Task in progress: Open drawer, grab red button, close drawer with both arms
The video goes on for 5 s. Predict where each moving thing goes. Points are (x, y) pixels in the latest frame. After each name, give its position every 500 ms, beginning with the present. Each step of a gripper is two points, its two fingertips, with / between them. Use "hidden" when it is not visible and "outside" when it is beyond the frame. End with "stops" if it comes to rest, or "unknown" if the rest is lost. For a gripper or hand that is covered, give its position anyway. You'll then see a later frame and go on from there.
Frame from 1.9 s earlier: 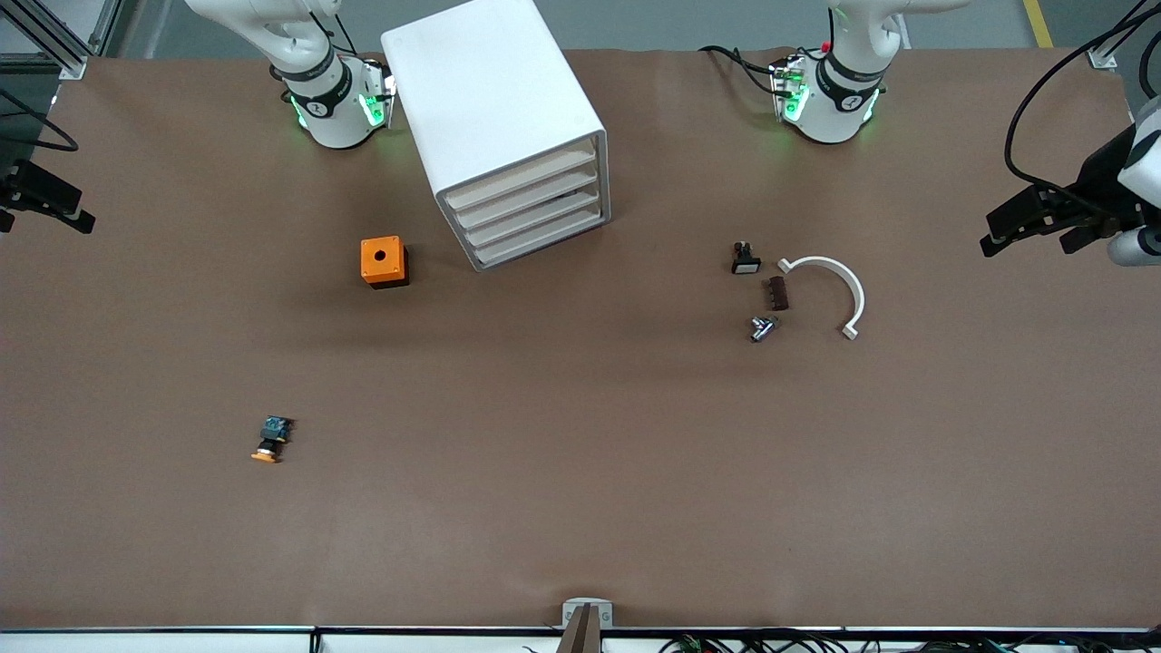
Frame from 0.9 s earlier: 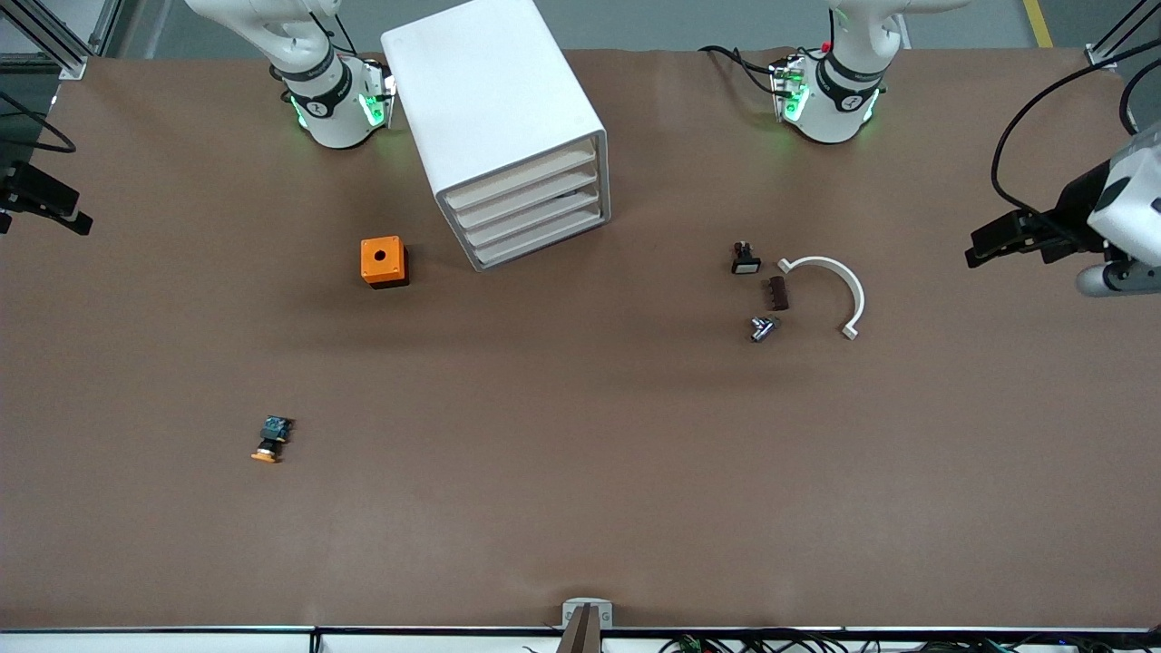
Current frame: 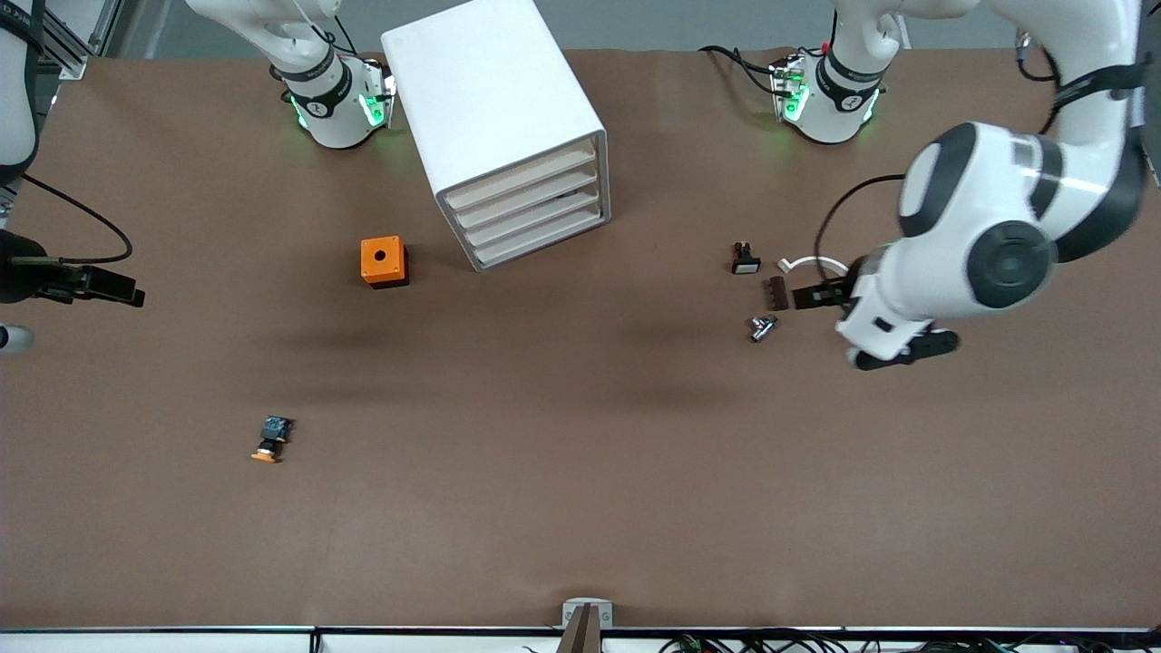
white cabinet drawer: (499, 131) (499, 131) (499, 131) (499, 131) (499, 131) (499, 131) (499, 131) (499, 131) (499, 131) (501, 136) (513, 164)
robot's left gripper: (803, 297)/(862, 283) (673, 271)/(719, 239) (606, 262)/(627, 214) (582, 246)/(589, 200) (590, 231)/(590, 198) (591, 205)/(592, 188) (578, 196)/(578, 180) (573, 184)/(572, 170) (571, 171)/(570, 164) (572, 172)/(572, 169) (587, 201)/(586, 198)
robot's right gripper: (74, 296)/(139, 299) (74, 296)/(139, 301) (93, 289)/(155, 303) (117, 284)/(177, 303) (116, 283)/(176, 302) (146, 281)/(203, 305) (178, 276)/(234, 305) (208, 272)/(262, 304) (261, 277)/(310, 312) (363, 264)/(406, 303) (458, 251)/(495, 292)

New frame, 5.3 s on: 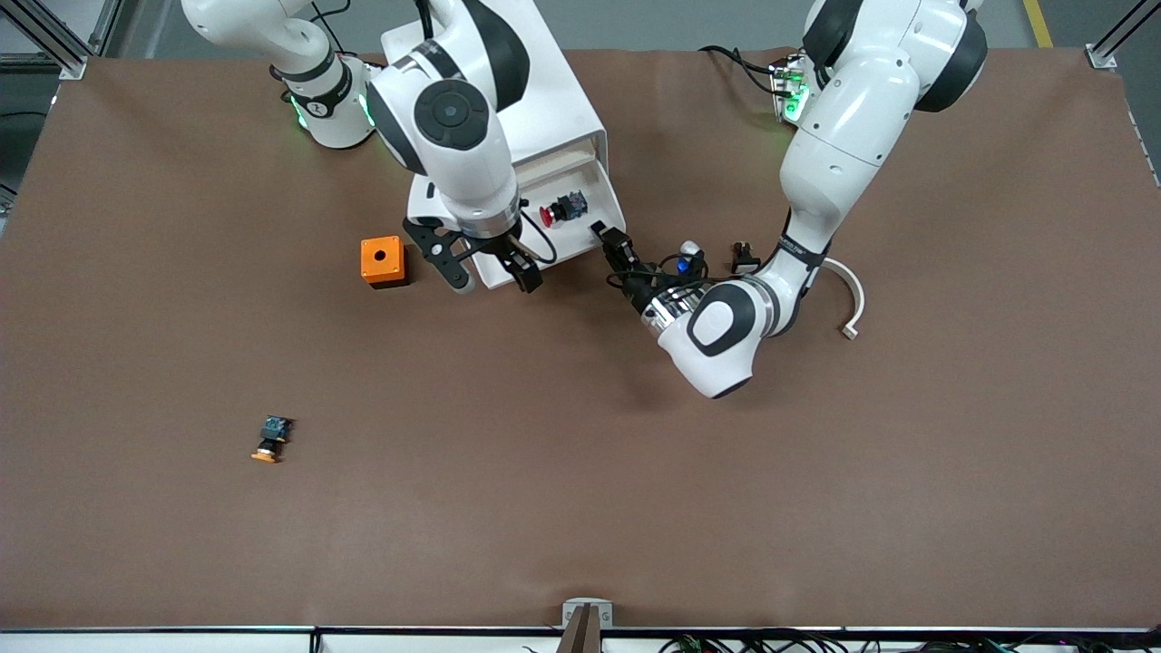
red push button: (564, 209) (573, 227) (573, 227) (573, 227) (574, 229) (559, 254) (468, 332) (368, 427) (341, 439) (322, 446) (321, 446)
robot's left gripper: (594, 226)/(594, 223) (603, 244)/(602, 239) (605, 261)/(603, 244) (608, 288)/(621, 250) (615, 301)/(644, 260) (626, 321)/(662, 287) (629, 364)/(667, 333) (617, 384)/(658, 356) (588, 365)/(632, 340) (546, 325)/(592, 305) (520, 280)/(565, 259)
robot's right gripper: (489, 245)/(525, 285) (530, 229)/(564, 268) (550, 216)/(581, 255) (561, 213)/(589, 251) (571, 219)/(588, 241) (566, 236)/(580, 253) (450, 329)/(472, 340) (360, 415)/(382, 421) (312, 433)/(333, 437) (314, 437)/(334, 441) (305, 440)/(335, 445)

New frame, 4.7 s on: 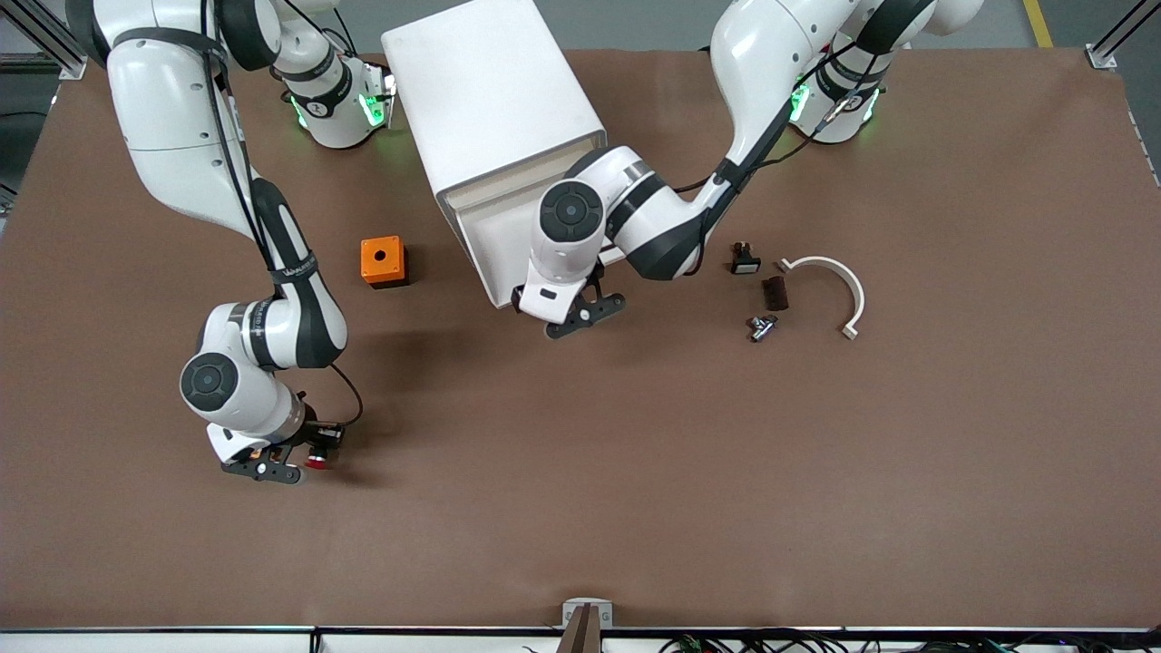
white cabinet drawer: (535, 212) (514, 168) (500, 135) stops
robot's left gripper: (532, 305)/(577, 285) (514, 265)/(557, 242) (505, 246)/(545, 219) (504, 237)/(541, 207) (509, 257)/(546, 224) (567, 317)/(607, 278) (728, 329)/(772, 290) (874, 327)/(922, 300) (953, 291)/(1011, 282) (950, 283)/(1010, 276) (974, 246)/(1036, 240)
robot's right gripper: (312, 439)/(333, 443) (296, 444)/(340, 451) (259, 424)/(312, 429) (150, 351)/(211, 354) (110, 311)/(178, 312) (105, 311)/(171, 313) (65, 312)/(134, 312) (43, 277)/(114, 277) (36, 252)/(108, 252) (33, 239)/(106, 239) (24, 235)/(98, 234)

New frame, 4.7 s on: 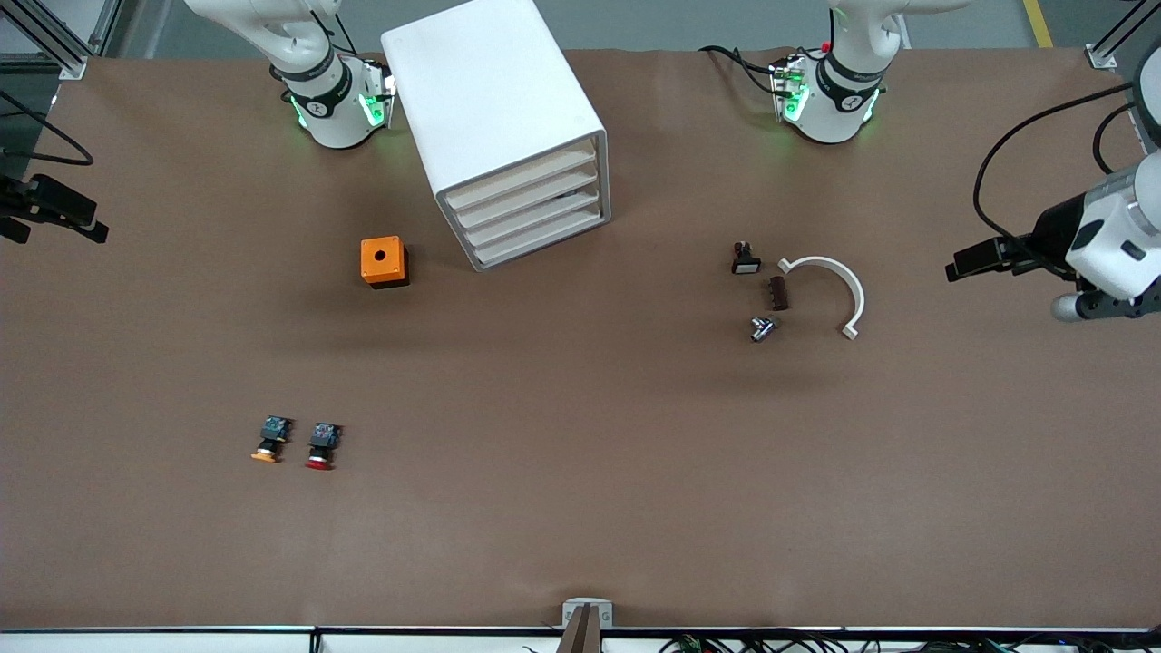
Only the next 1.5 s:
robot's left gripper: (950, 275)/(1009, 269) (983, 242)/(1047, 236) (1007, 255)/(1075, 249) (1009, 258)/(1081, 253)

